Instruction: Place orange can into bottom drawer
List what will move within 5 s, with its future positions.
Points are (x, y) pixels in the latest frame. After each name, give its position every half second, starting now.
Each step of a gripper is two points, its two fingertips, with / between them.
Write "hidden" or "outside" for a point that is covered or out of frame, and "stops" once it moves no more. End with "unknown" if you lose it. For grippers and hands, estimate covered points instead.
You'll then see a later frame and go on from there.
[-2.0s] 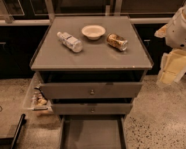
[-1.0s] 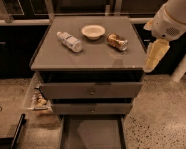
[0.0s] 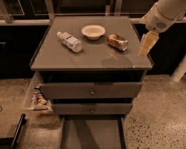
robot gripper with yellow fingers: (140, 57)/(140, 50) (133, 55)/(133, 48) (125, 52)/(126, 46) (118, 51)/(120, 42) (110, 50)/(114, 40) (108, 50)/(113, 39) (107, 50)/(112, 39) (108, 47)/(112, 40) (108, 47)/(111, 40) (108, 43)/(111, 36) (109, 41)/(112, 31)

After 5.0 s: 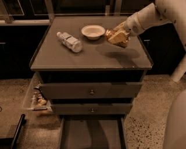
orange can: (117, 38) (122, 45) (126, 59) (126, 69) (125, 79) (123, 89) (121, 98) (119, 102) (116, 108) (113, 115) (109, 122)
robot gripper with yellow fingers: (109, 41)/(112, 31) (114, 48)/(117, 36) (119, 63)/(120, 48) (119, 75)/(119, 59) (118, 85)/(118, 69) (116, 94)/(117, 80) (114, 104)/(115, 90) (112, 107)/(114, 94) (110, 113)/(112, 100) (108, 120)/(109, 108) (105, 127)/(106, 115)

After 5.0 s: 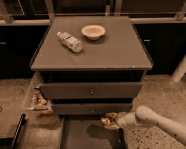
orange can: (109, 122) (108, 123) (105, 125) (103, 127) (101, 130) (100, 131) (100, 131) (99, 132) (99, 134) stops
robot gripper with yellow fingers: (105, 127)/(106, 115) (104, 128)/(105, 116) (101, 130)/(102, 118) (99, 132)/(100, 121) (97, 135)/(99, 124) (96, 135)/(97, 125) (95, 136)/(97, 125) (95, 137)/(97, 126) (94, 140)/(96, 126) (98, 144)/(101, 121) (106, 146)/(108, 118)

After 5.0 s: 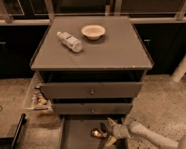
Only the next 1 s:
robot gripper with yellow fingers: (106, 146)/(108, 118) (115, 147)/(115, 117) (122, 148)/(121, 116)

